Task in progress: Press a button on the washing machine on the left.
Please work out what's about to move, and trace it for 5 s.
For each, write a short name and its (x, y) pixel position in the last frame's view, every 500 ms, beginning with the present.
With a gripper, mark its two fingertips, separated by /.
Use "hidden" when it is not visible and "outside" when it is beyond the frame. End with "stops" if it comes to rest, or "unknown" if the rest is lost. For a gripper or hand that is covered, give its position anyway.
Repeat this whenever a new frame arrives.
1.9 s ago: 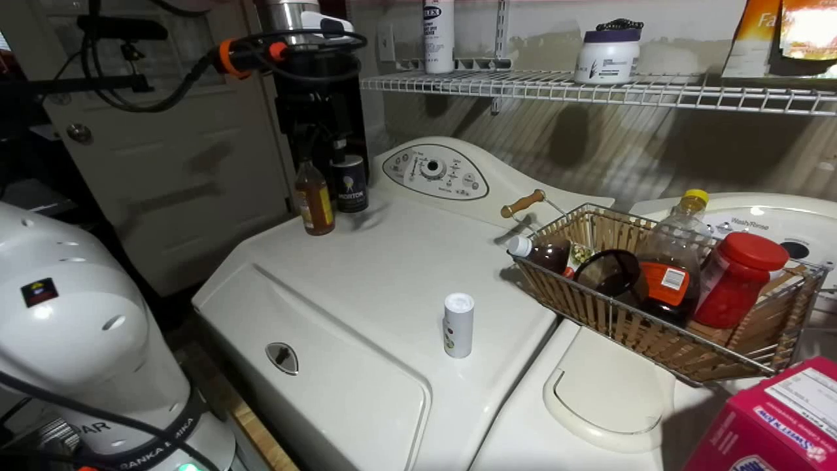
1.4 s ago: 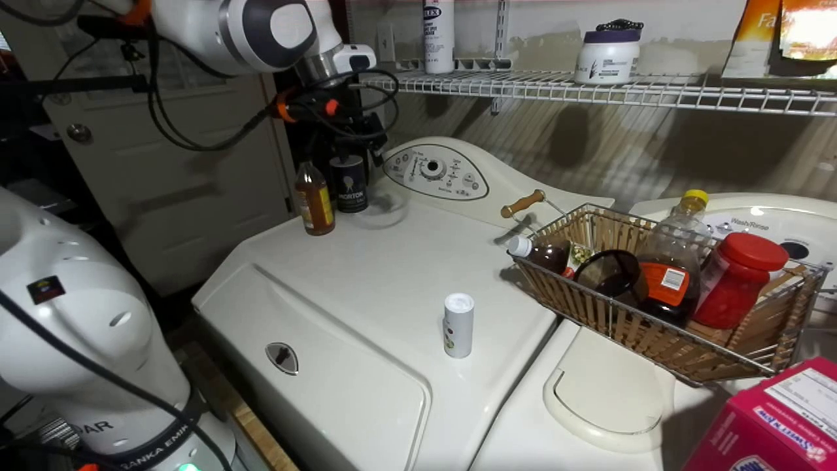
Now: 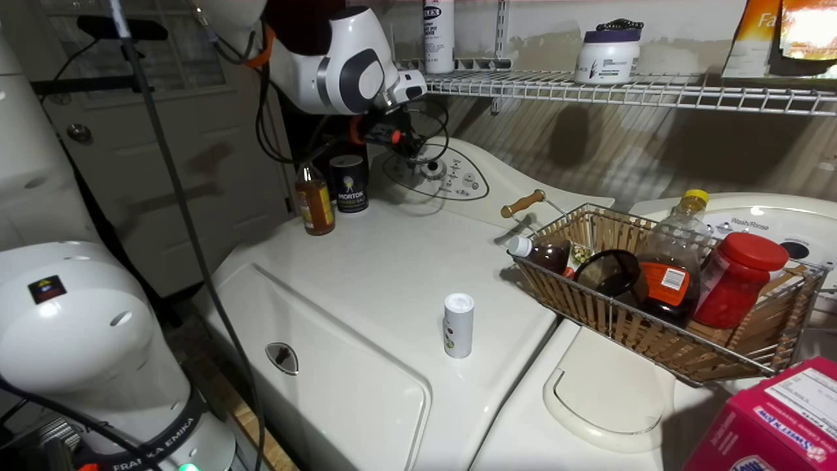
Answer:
gripper: (416, 164)/(416, 164) (424, 171)/(424, 171) (435, 173)/(435, 173) (440, 171)/(440, 171) stops

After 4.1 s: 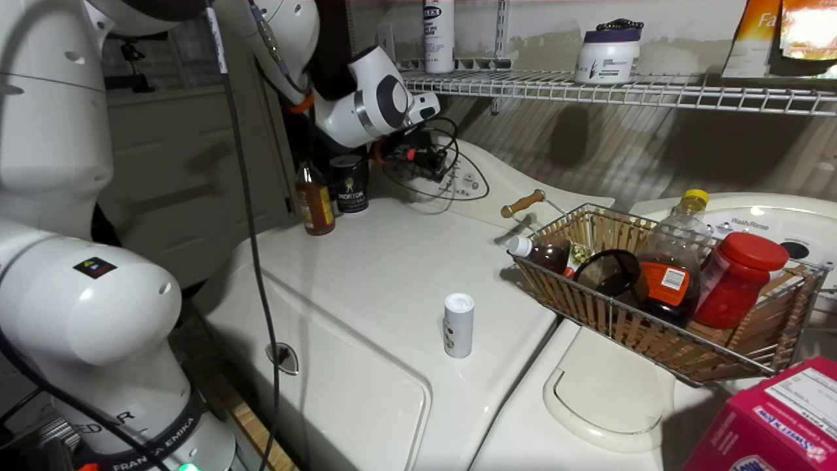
gripper: (443, 175)/(443, 175) (443, 176)/(443, 176) (443, 176)/(443, 176) (443, 175)/(443, 175) (443, 176)/(443, 176) (443, 175)/(443, 175) (439, 160)/(439, 160) (434, 168)/(434, 168) (407, 158)/(393, 158) (394, 138)/(365, 135) (393, 138)/(365, 136)

